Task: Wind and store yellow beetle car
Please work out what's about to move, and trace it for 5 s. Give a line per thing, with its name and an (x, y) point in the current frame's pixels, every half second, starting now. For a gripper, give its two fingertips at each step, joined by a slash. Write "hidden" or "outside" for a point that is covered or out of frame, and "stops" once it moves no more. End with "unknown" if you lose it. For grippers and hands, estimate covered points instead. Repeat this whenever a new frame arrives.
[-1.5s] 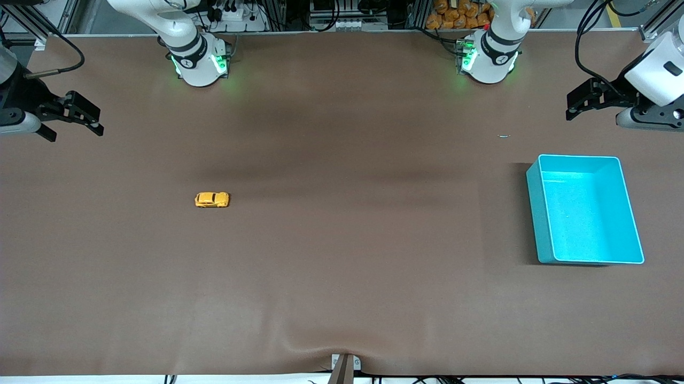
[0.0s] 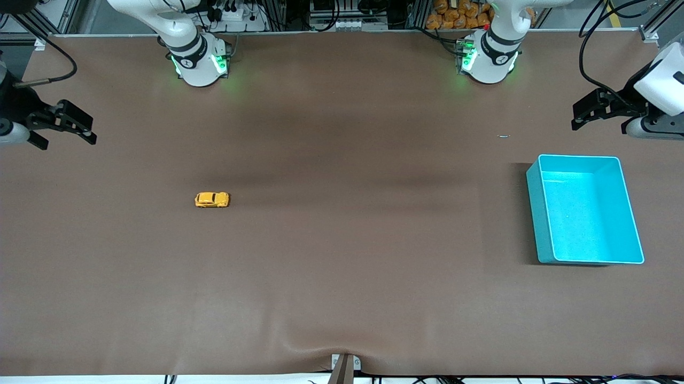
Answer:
robot's left gripper: (575, 126)/(621, 130) (576, 128)/(622, 131) (579, 131)/(625, 134) (578, 136)/(623, 139) (575, 140)/(620, 143) (574, 140)/(619, 143) (573, 140)/(618, 144) stops
robot's right gripper: (50, 146)/(94, 141) (47, 142)/(91, 137) (49, 141)/(93, 136) (69, 146)/(111, 134) (124, 168)/(156, 146) (169, 183)/(189, 157) (191, 197)/(202, 170) (196, 206)/(202, 182) (201, 208)/(206, 187) (204, 207)/(208, 190) (207, 204)/(210, 193)

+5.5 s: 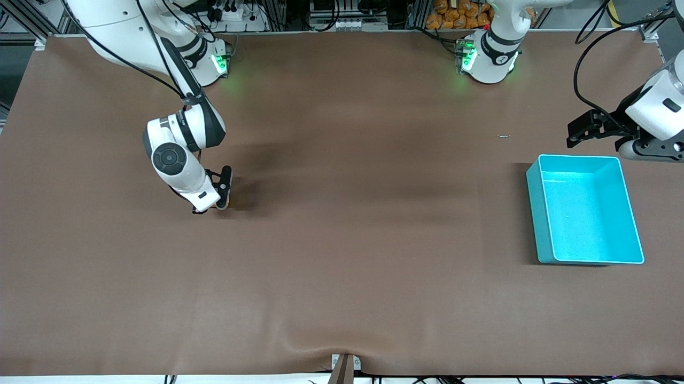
yellow beetle toy car: (212, 199) (211, 199) (208, 199) (204, 201) (194, 201) (184, 202) (178, 203) (170, 203) (164, 204) stops
robot's right gripper: (208, 205)/(209, 193) (206, 205)/(208, 194) (205, 205)/(206, 194) (199, 205)/(201, 194) (186, 207)/(188, 196) (178, 207)/(180, 196) (172, 208)/(174, 196) (163, 208)/(165, 197) (157, 209)/(159, 197) (151, 209)/(153, 197) (141, 212)/(144, 191)

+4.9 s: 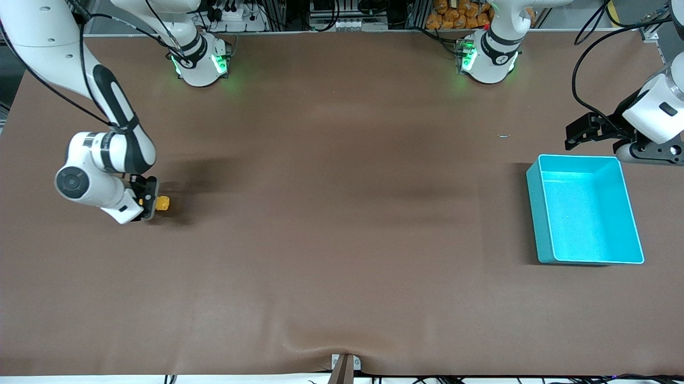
yellow beetle toy car: (153, 204) (212, 204) (354, 200) (503, 184) stops
robot's left gripper: (568, 146)/(612, 149) (569, 146)/(612, 150) (569, 146)/(613, 150) (567, 147)/(611, 150) (566, 147)/(609, 151) (571, 150)/(614, 152) (545, 176)/(582, 178) (529, 173)/(564, 172) (517, 169)/(548, 159) (508, 177)/(528, 158) (533, 186)/(541, 163)
robot's right gripper: (144, 211)/(147, 192) (129, 215)/(134, 192) (129, 215)/(134, 191) (125, 215)/(131, 191) (116, 221)/(124, 196) (90, 230)/(108, 201) (66, 219)/(94, 194) (35, 205)/(74, 192) (17, 183)/(60, 177) (27, 164)/(70, 159) (38, 152)/(80, 148)

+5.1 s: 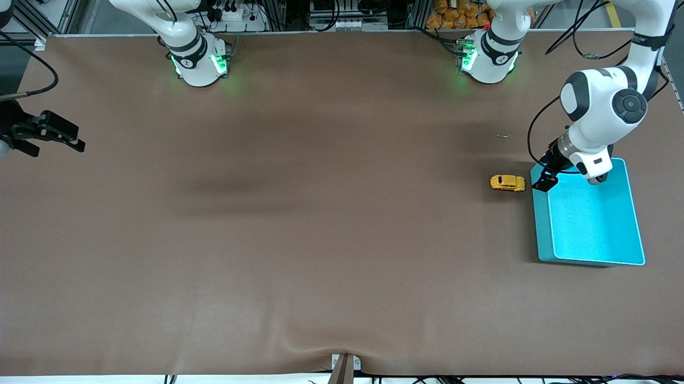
yellow beetle toy car: (508, 182) (508, 182) (508, 182) (508, 182) (511, 185) (520, 192) (533, 199) (566, 205) (584, 209) (581, 213) (579, 216)
robot's left gripper: (535, 187)/(541, 163) (518, 190)/(521, 164) (517, 197)/(517, 172) (510, 198)/(511, 173) (508, 194)/(508, 178) (501, 196)/(502, 184) (541, 208)/(545, 195) (578, 214)/(589, 205) (579, 208)/(593, 205) (584, 214)/(598, 213) (576, 218)/(590, 218)
robot's right gripper: (41, 153)/(82, 148) (49, 152)/(91, 149) (48, 152)/(91, 149) (48, 152)/(91, 149) (48, 152)/(91, 149) (48, 152)/(90, 149) (47, 153)/(90, 149) (47, 153)/(90, 149) (48, 153)/(91, 150) (49, 154)/(92, 150) (54, 160)/(97, 157)

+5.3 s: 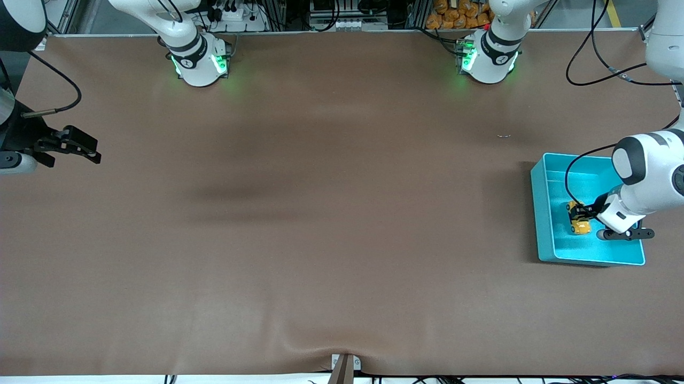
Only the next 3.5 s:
robot's left gripper: (572, 218)/(586, 218) (578, 224)/(606, 223) (594, 213)/(632, 214) (586, 173)/(629, 176) (563, 144)/(607, 147) (567, 135)/(612, 138) (567, 134)/(612, 137) (572, 127)/(617, 130)
robot's right gripper: (56, 163)/(98, 160) (57, 163)/(99, 160) (57, 164)/(99, 160) (58, 164)/(100, 161) (58, 164)/(100, 161) (57, 164)/(99, 161) (55, 164)/(98, 160) (44, 150)/(88, 146)

